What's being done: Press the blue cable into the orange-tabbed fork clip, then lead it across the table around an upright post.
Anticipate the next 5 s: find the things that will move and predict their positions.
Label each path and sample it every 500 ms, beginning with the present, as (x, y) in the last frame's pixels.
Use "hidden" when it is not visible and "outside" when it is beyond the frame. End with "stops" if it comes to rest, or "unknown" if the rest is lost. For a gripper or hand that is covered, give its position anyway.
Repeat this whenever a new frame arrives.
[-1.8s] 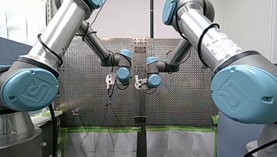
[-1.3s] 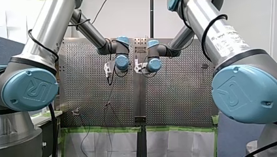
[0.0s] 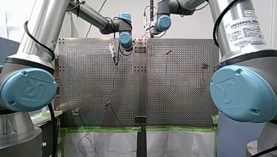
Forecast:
blue cable: (113, 93) (113, 91) (115, 91) (117, 93) (118, 95) (119, 97) (119, 98) (120, 99) (121, 99) (122, 100) (124, 98)
robot's left gripper: (129, 48) (135, 45) (144, 51) (149, 53) (153, 46) (156, 44) (157, 43) (157, 51) (158, 57) (159, 62) (159, 62)
robot's right gripper: (155, 30) (161, 31) (169, 31) (175, 32) (180, 34) (184, 36) (187, 40) (187, 47) (189, 50) (189, 57) (189, 68)

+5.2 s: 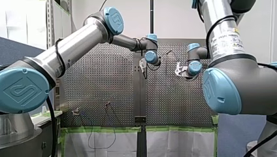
blue cable: (125, 98) (127, 96) (130, 94) (132, 92) (134, 91) (136, 90) (138, 89) stops
robot's left gripper: (158, 62) (158, 63) (158, 63) (158, 63) (158, 63) (158, 63) (158, 63) (157, 63) (153, 65) stops
robot's right gripper: (189, 76) (190, 86) (193, 97) (199, 102) (205, 109) (209, 112) (212, 110) (212, 115) (209, 118) (207, 118) (206, 118)

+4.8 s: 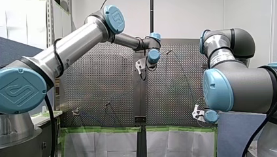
robot's left gripper: (152, 65) (153, 64) (152, 59) (156, 63) (159, 62) (163, 49) (167, 46) (163, 45) (163, 45) (161, 45) (152, 38)

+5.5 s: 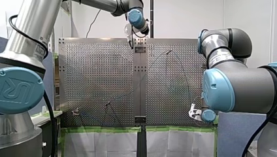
robot's left gripper: (146, 30) (143, 20) (136, 12) (134, 21) (135, 39) (134, 55) (131, 64) (129, 71) (124, 82) (120, 93) (121, 88)
robot's right gripper: (202, 117) (201, 117) (201, 116) (200, 116) (200, 116) (200, 116) (200, 115) (200, 115) (200, 113) stops

